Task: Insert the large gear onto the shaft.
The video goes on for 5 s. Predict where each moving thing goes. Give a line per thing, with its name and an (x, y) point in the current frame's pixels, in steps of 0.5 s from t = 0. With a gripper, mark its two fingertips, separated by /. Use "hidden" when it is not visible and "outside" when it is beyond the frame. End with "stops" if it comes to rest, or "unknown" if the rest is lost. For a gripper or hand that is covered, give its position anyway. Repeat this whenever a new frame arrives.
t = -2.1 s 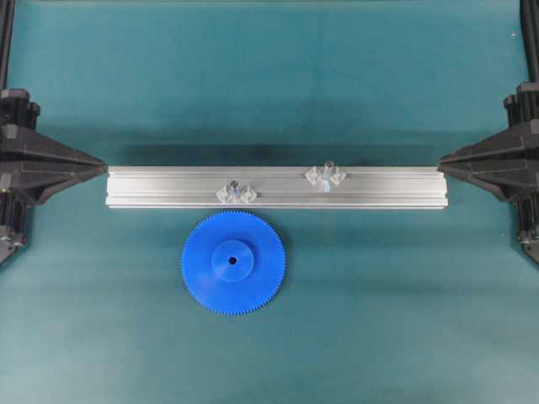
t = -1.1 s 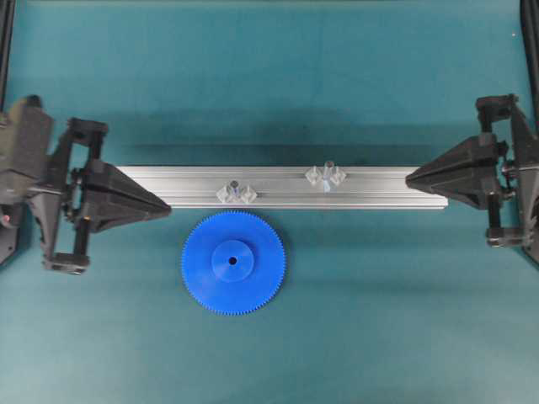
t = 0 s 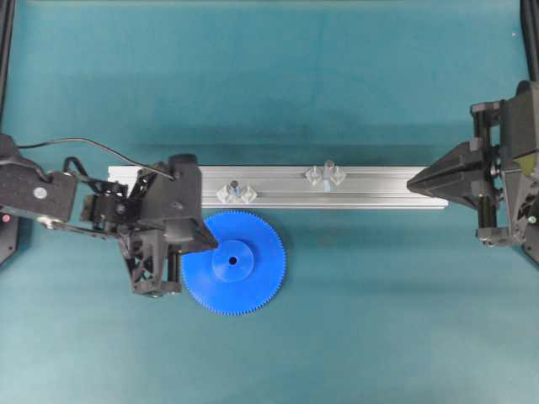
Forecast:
left gripper: (218, 242)/(217, 247) (220, 238)/(217, 260) (228, 234)/(223, 275) (233, 235)/(227, 281) (234, 236)/(227, 285) (235, 237)/(229, 286) (236, 237)/(230, 286) (236, 237)/(230, 286) (236, 239)/(230, 283) stops

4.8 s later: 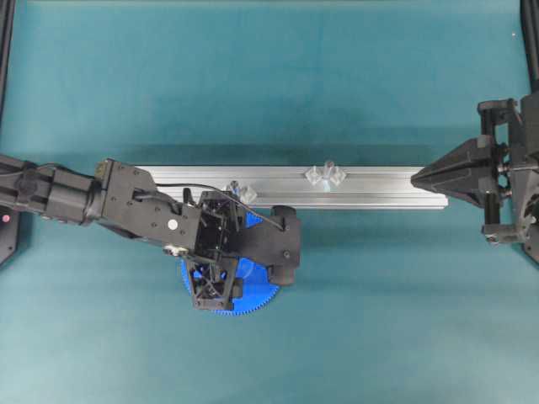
large blue gear: (233, 262) (227, 262) (246, 259) (273, 228) (294, 194) (307, 178) (327, 167) (329, 165) stops
left gripper: (235, 241)/(230, 281) (229, 241)/(225, 281) (247, 237)/(242, 280) (276, 204)/(271, 249) (298, 168)/(292, 214) (312, 152)/(304, 197) (332, 142)/(325, 187) (332, 142)/(327, 185) (333, 138)/(328, 181) stops
right gripper: (411, 178)/(411, 183) (416, 178)/(416, 183) (422, 178)/(422, 184) (429, 180)/(429, 185) (435, 180)/(435, 185) (436, 181)/(436, 186) (439, 180)/(439, 185) (442, 179)/(442, 184) stops

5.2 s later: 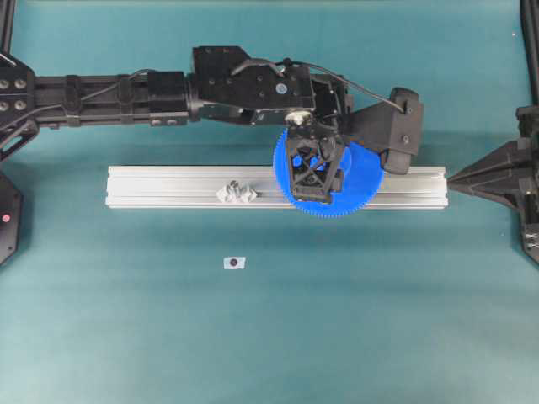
left gripper: (332, 138)/(327, 181) (334, 138)/(328, 181) (334, 138)/(329, 181) (334, 138)/(331, 181) (332, 137)/(331, 182) (331, 136)/(330, 185) (331, 136)/(331, 186) (329, 135)/(330, 187) (327, 133)/(327, 186) (324, 131)/(324, 186) (322, 130)/(323, 186)

